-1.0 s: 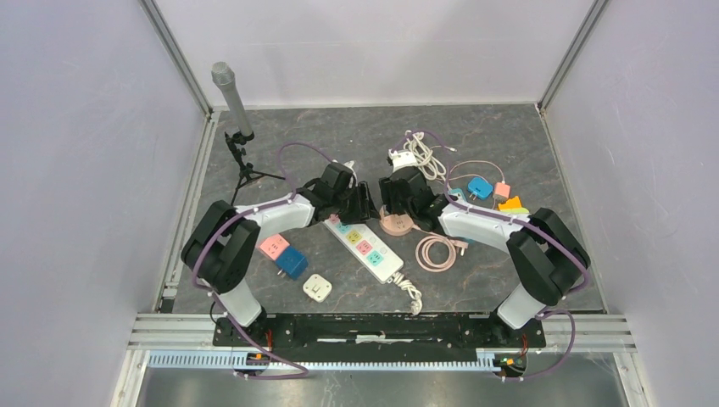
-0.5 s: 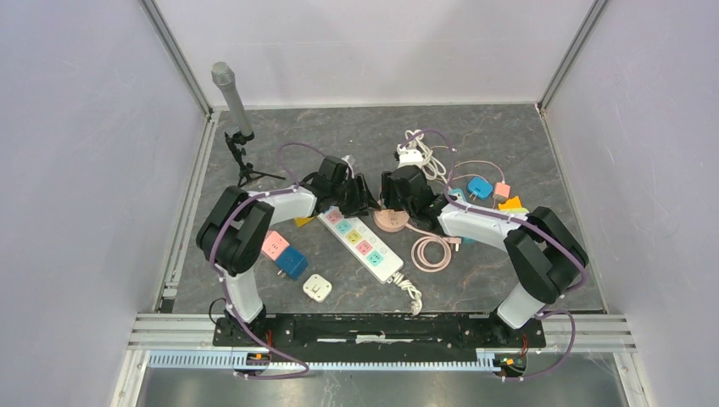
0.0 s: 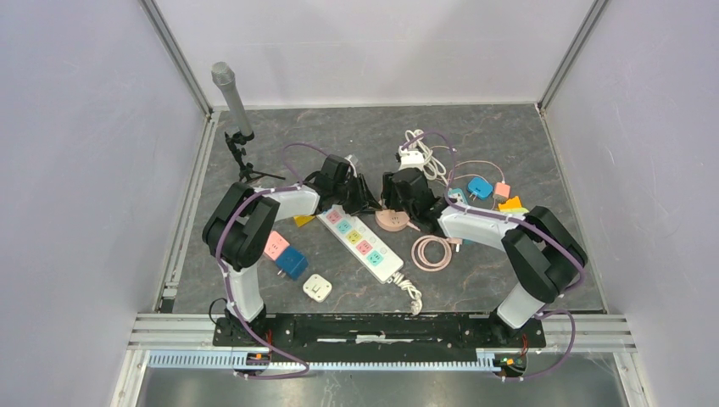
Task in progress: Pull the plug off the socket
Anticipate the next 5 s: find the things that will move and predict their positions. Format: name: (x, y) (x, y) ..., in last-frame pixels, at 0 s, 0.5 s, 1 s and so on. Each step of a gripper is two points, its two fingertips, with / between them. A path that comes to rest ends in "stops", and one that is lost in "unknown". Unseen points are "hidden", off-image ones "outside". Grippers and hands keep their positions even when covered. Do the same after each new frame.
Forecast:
tan cube plug: (390, 202) (391, 200) hidden hidden hidden hidden hidden hidden hidden hidden (392, 179)
robot's right gripper: (383, 195)/(401, 193) (383, 197)/(400, 194) (382, 201)/(401, 196) (384, 200)/(402, 196) (383, 197)/(401, 194) (387, 202)/(405, 198) (388, 202)/(407, 199) (389, 198)/(407, 195) (386, 200)/(405, 195) (385, 200)/(403, 195) (379, 182)/(398, 178)

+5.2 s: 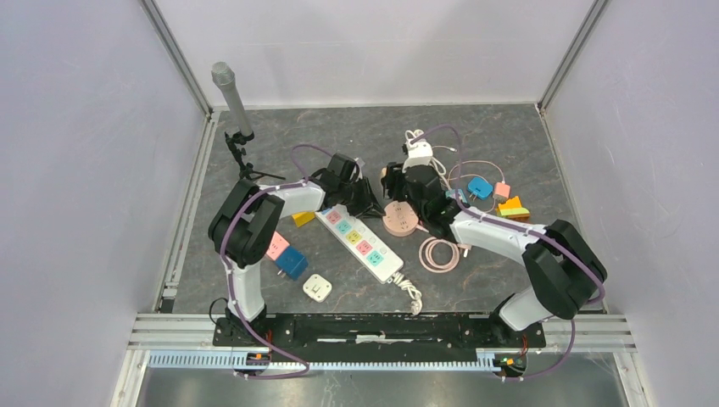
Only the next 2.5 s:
robot's left gripper: (380, 215)/(384, 213) (365, 207)/(382, 200) (345, 202)/(370, 194) (311, 204)/(339, 194) (262, 196)/(294, 189) (185, 198)/(222, 187)
robot's right gripper: (385, 178)/(404, 176) (385, 184)/(402, 184) (373, 182)/(394, 181) (393, 172)/(421, 171) (474, 180)/(510, 185) (584, 185)/(624, 207)

